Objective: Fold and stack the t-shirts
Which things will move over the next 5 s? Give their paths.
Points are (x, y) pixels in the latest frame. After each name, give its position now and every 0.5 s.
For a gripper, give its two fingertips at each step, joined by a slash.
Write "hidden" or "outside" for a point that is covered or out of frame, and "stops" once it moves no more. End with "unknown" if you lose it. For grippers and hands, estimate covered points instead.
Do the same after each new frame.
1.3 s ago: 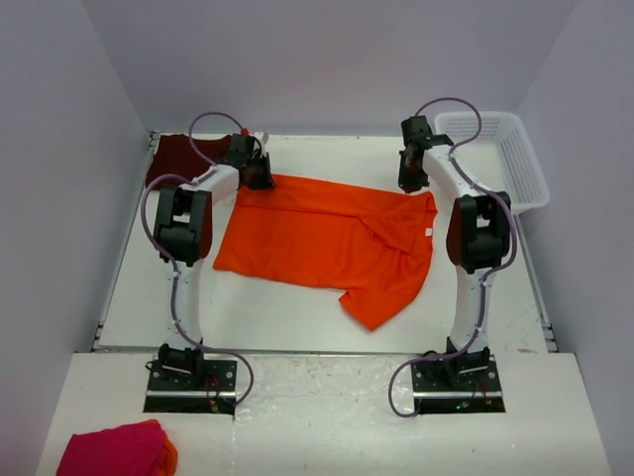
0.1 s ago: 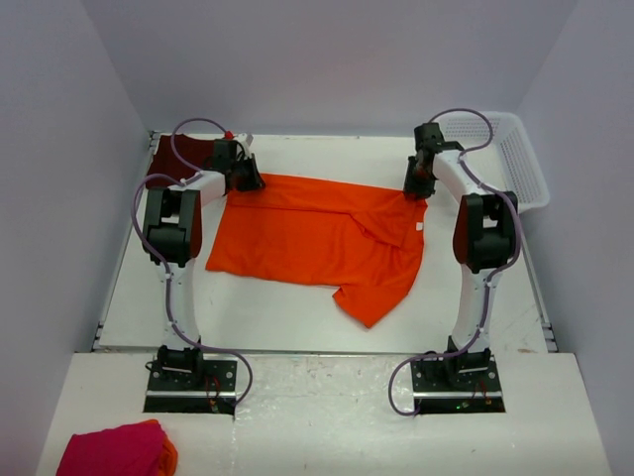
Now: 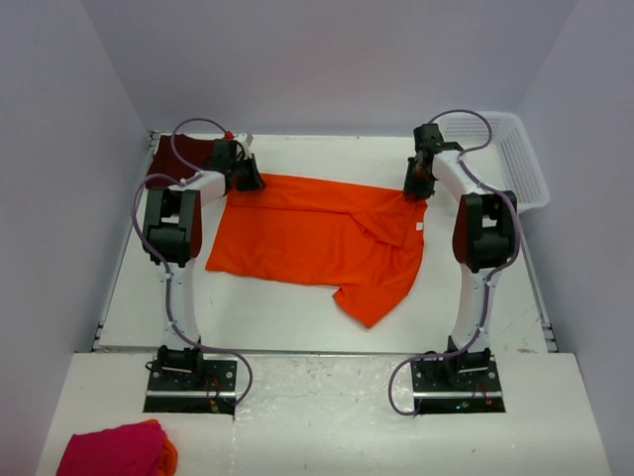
orange t-shirt: (325, 240) (323, 242) (322, 243) (320, 245) (327, 250) (330, 253) (330, 253) (330, 253) (331, 249) (326, 240) (323, 237)
robot's left gripper: (265, 186)/(265, 186) (265, 186)/(265, 186) (265, 186)/(265, 186) (266, 187)/(266, 187) (278, 194)/(278, 194) (277, 194)/(277, 194) (268, 211)/(268, 211) (358, 253)/(358, 253) (366, 264)/(366, 264) (359, 248)/(359, 248) (354, 243)/(354, 243)
robot's right gripper: (408, 199)/(415, 200) (410, 202)/(410, 202) (413, 222)/(413, 222) (416, 214)/(423, 216) (390, 216)/(390, 216) (387, 229)/(387, 229) (372, 269)/(374, 269) (383, 286)/(383, 286) (387, 304)/(390, 304) (385, 318)/(393, 319) (372, 313)/(386, 315)

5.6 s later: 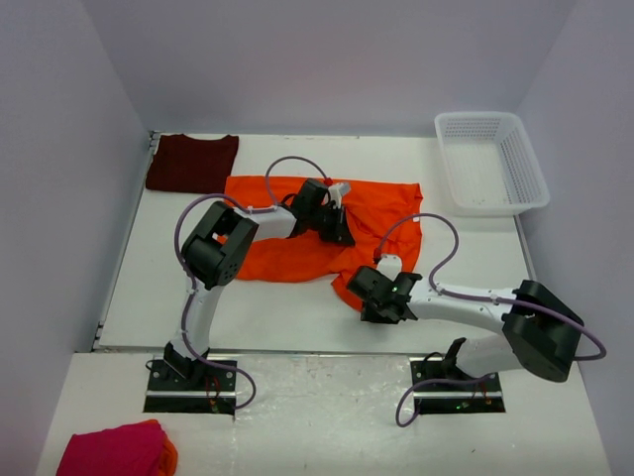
orange t-shirt: (323, 237) (323, 237) (323, 237) (323, 237) (323, 237) (323, 237) (323, 237) (323, 238) (323, 239) (326, 246) (330, 254)
robot's left gripper: (355, 244)/(355, 244) (355, 245)/(355, 245) (356, 246)/(356, 246) (275, 224)/(295, 222) (208, 263)/(221, 256) (211, 275)/(220, 269) (207, 278)/(217, 270) (207, 280)/(216, 273) (211, 274)/(212, 274) stops
robot's right gripper: (368, 315)/(381, 316) (374, 315)/(374, 315) (387, 313)/(387, 313) (382, 311)/(382, 311) (381, 310)/(381, 310) (380, 314)/(380, 314) (380, 314)/(380, 314) (381, 316)/(381, 316) (383, 319)/(383, 319) (388, 320)/(388, 320) (402, 332)/(402, 332)

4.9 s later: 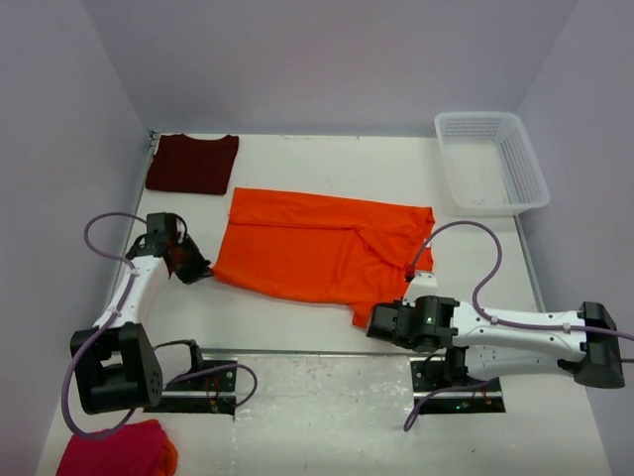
orange t-shirt: (329, 254) (333, 254) (323, 239) (323, 240) (325, 239) (326, 239) (326, 236) stops
robot's left gripper: (212, 272)/(212, 272) (213, 268)/(213, 268) (208, 238)/(208, 238) (215, 222)/(215, 222) (228, 216)/(228, 216) (229, 210)/(229, 210) (227, 209)/(227, 209) (229, 206)/(229, 206) (220, 204)/(227, 201) (236, 190)/(248, 185) (266, 210)/(269, 209)
robot's right gripper: (402, 332)/(402, 332) (402, 317)/(402, 317) (410, 264)/(410, 264) (412, 249)/(412, 249) (416, 246)/(416, 246) (407, 238)/(407, 238) (407, 234)/(407, 234) (412, 224)/(412, 224) (406, 231)/(406, 231) (406, 229)/(406, 229) (403, 219)/(403, 219)

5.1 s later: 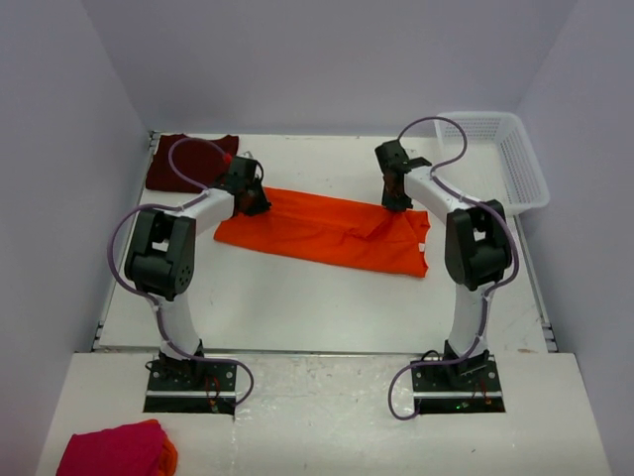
orange t-shirt: (326, 230) (326, 230) (326, 230) (326, 230) (326, 230) (320, 226) (304, 213) (291, 200) stops
robot's left gripper: (267, 209)/(269, 208) (279, 202)/(281, 202) (280, 202)/(281, 201) (278, 203)/(280, 203) (361, 207)/(361, 207) (380, 228)/(380, 228) (363, 205)/(363, 205) (321, 149)/(321, 149) (288, 117)/(288, 117) (241, 211)/(241, 211) (240, 230)/(240, 230)
robot's right gripper: (397, 211)/(398, 211) (381, 205)/(396, 206) (373, 220)/(373, 220) (349, 191)/(349, 191) (394, 220)/(394, 220) (392, 242)/(392, 242) (378, 257)/(378, 257) (359, 279)/(359, 279) (360, 279)/(360, 279) (365, 267)/(365, 267) (372, 269)/(372, 269)

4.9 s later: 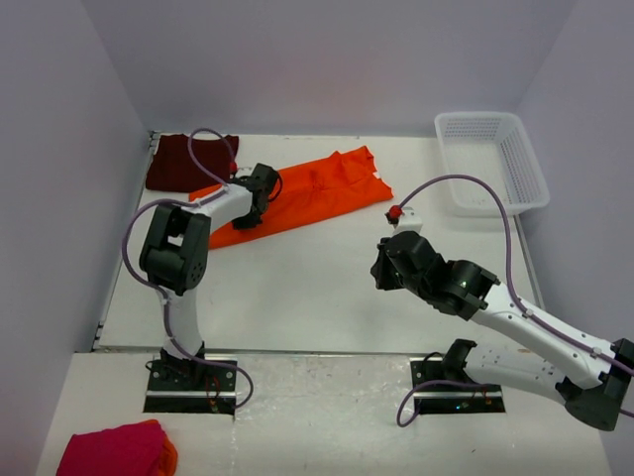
orange t-shirt: (289, 198) (298, 199) (337, 209) (345, 231) (346, 238) (345, 238) (343, 236) (334, 234) (323, 232) stops
robot's left gripper: (238, 228)/(238, 228) (249, 233)/(249, 233) (331, 261)/(331, 261) (358, 230)/(358, 230) (335, 239)/(335, 239) (337, 215)/(337, 215) (334, 211)/(334, 211) (311, 210)/(311, 210) stops
robot's right gripper: (372, 269)/(372, 269) (372, 270)/(372, 270) (375, 269)/(375, 269) (373, 275)/(374, 274) (370, 281)/(378, 280) (359, 303)/(369, 302) (370, 294)/(370, 294) (351, 298)/(366, 298) (328, 317)/(341, 315) (317, 316)/(330, 313) (324, 318)/(332, 316)

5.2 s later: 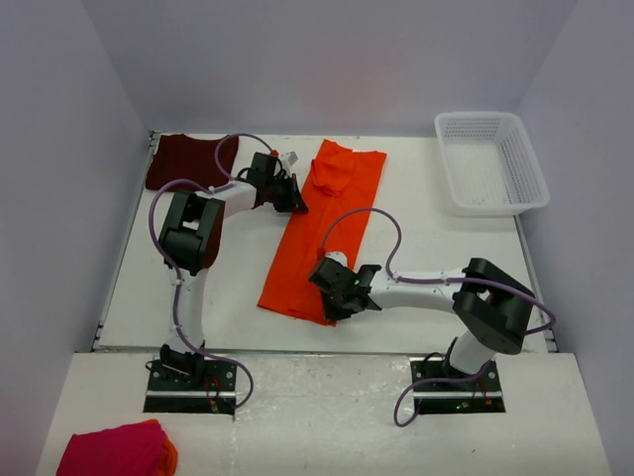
orange t-shirt: (322, 232) (325, 234) (328, 237) (331, 243) (334, 249) (335, 251) (335, 252) (335, 251) (344, 237) (336, 231) (328, 230)
robot's left gripper: (308, 211)/(308, 211) (306, 212)/(306, 212) (306, 213)/(306, 213) (308, 222)/(308, 222) (317, 230)/(317, 230) (303, 223)/(313, 223) (322, 226)/(322, 226) (344, 236)/(344, 236) (352, 218)/(352, 218) (341, 212)/(341, 212) (336, 212)/(338, 212)
robot's right gripper: (327, 318)/(328, 318) (338, 323)/(338, 323) (350, 328)/(350, 328) (359, 334)/(359, 334) (360, 334)/(367, 333) (358, 318)/(374, 317) (381, 328)/(381, 328) (386, 328)/(386, 328) (383, 329)/(388, 330) (380, 315)/(395, 319) (370, 302)/(385, 305)

